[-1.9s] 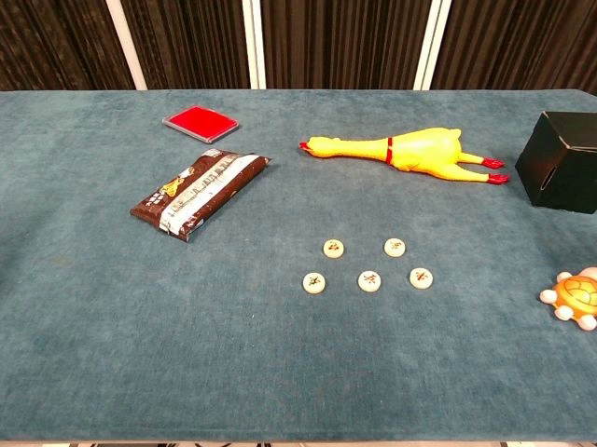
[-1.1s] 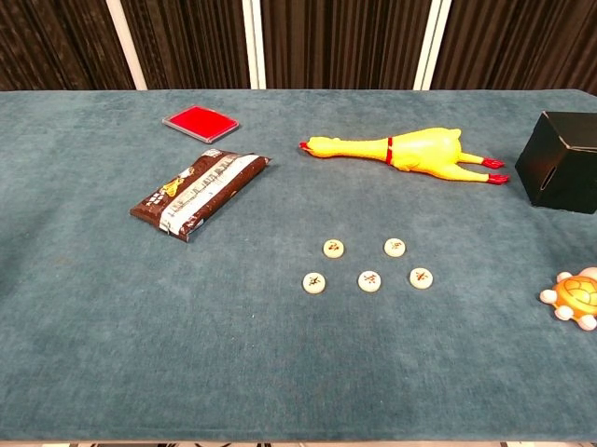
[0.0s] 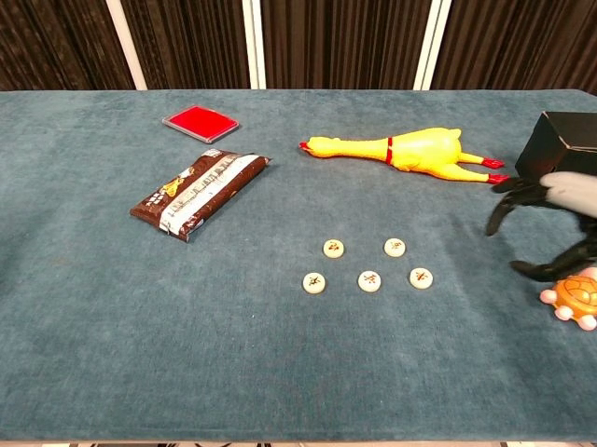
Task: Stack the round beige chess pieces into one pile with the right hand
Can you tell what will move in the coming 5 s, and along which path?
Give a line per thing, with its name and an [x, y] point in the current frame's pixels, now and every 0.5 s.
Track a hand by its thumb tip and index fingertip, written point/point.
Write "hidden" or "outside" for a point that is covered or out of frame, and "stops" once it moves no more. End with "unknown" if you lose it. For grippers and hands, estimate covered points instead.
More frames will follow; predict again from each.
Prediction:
beige chess piece with red character: [421, 277] [421, 277] [421, 277] [422, 278] [423, 278] [409, 272] [367, 265] [362, 272] [365, 274] stops
right robot hand: [513, 264]/[490, 233] [460, 280]/[444, 251] [439, 285]/[424, 258] [426, 291]/[415, 267] [424, 291]/[415, 268] [412, 285]/[403, 262] [370, 277]/[360, 255] [365, 285]/[356, 262] [367, 287]/[359, 265] stops

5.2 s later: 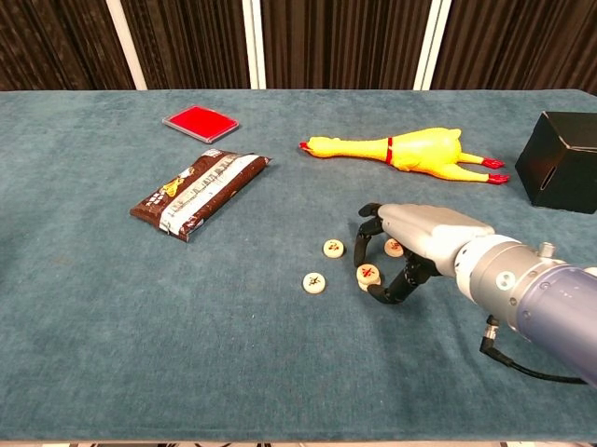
beige chess piece with black character: [313, 282] [313, 282] [313, 282] [313, 282] [313, 282] [313, 282] [314, 284] [314, 284] [318, 279] [337, 255] [364, 261]
right robot hand: [371, 289]/[358, 265] [369, 291]/[355, 266] [369, 291]/[358, 269] [368, 291]/[357, 270] [341, 285]/[330, 264] [325, 290]/[314, 267] [322, 292]/[312, 272] [321, 296]/[312, 274] [324, 289]/[316, 268] [344, 266]/[335, 244] [371, 272]/[361, 251]

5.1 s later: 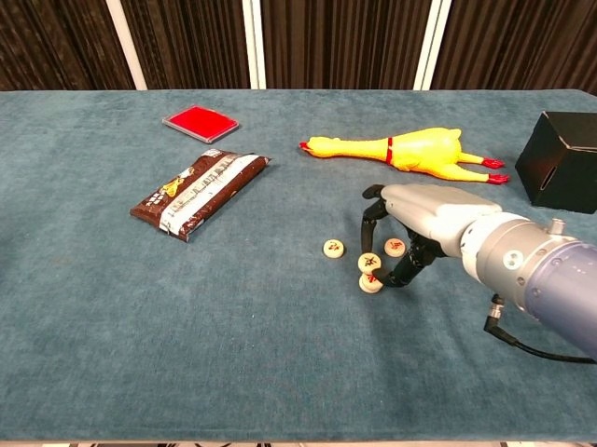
beige chess piece with black character: [369, 263] [370, 272] stops
right robot hand: [376, 273]/[367, 252] [376, 282]/[367, 262] [377, 286]/[367, 265] [378, 285]/[368, 265] [380, 284]/[368, 262] [379, 284]/[366, 261] [379, 285]/[366, 262] [379, 285]/[366, 262] [369, 269]/[354, 243] [353, 253]/[335, 222] [342, 251]/[326, 223]

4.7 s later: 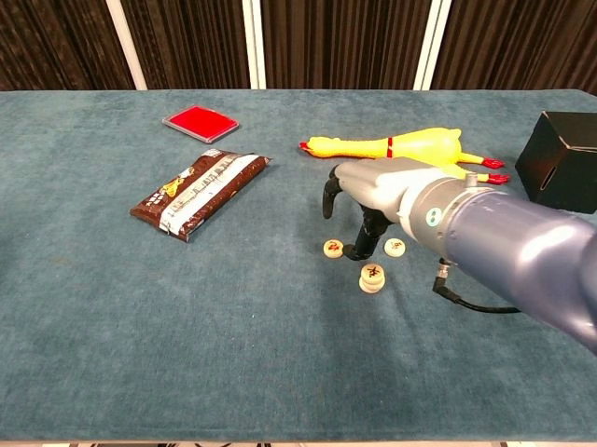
beige chess piece with red character: [333, 248] [333, 248] [333, 248] [334, 250] [334, 251] [331, 254] [334, 239] [363, 237] [382, 249] [375, 261] [373, 263]
right robot hand: [346, 250]/[327, 216] [340, 252]/[326, 228] [342, 257]/[331, 236] [341, 259]/[331, 240] [340, 261]/[332, 242] [337, 263]/[330, 244] [340, 248]/[332, 229] [370, 246]/[361, 227] [390, 258]/[379, 238] [383, 270]/[372, 249] [381, 273]/[370, 251]

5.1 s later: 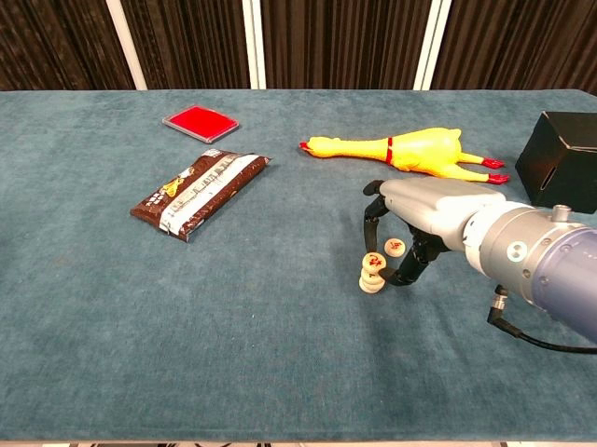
right robot hand: [382, 272]/[371, 250] [383, 276]/[372, 254] [383, 278]/[372, 257] [384, 279]/[372, 258] [385, 275]/[372, 254] [409, 265]/[391, 235] [432, 258]/[410, 217] [414, 261]/[399, 228] [398, 260]/[387, 232] [397, 260]/[391, 238] [397, 259]/[392, 238]

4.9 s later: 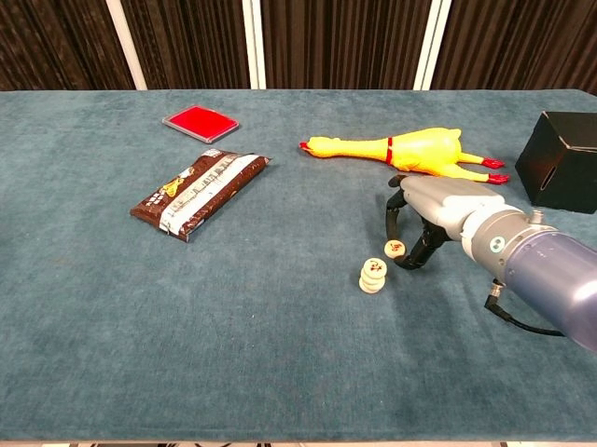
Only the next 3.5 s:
beige chess piece with red character: [395, 249] [395, 243] [380, 236] [376, 248] [376, 256] [376, 262] stops
right robot hand: [397, 260]/[392, 239] [396, 254]/[392, 234] [382, 247]/[374, 223] [380, 260]/[371, 236] [380, 268]/[371, 244] [381, 274]/[370, 250] stops

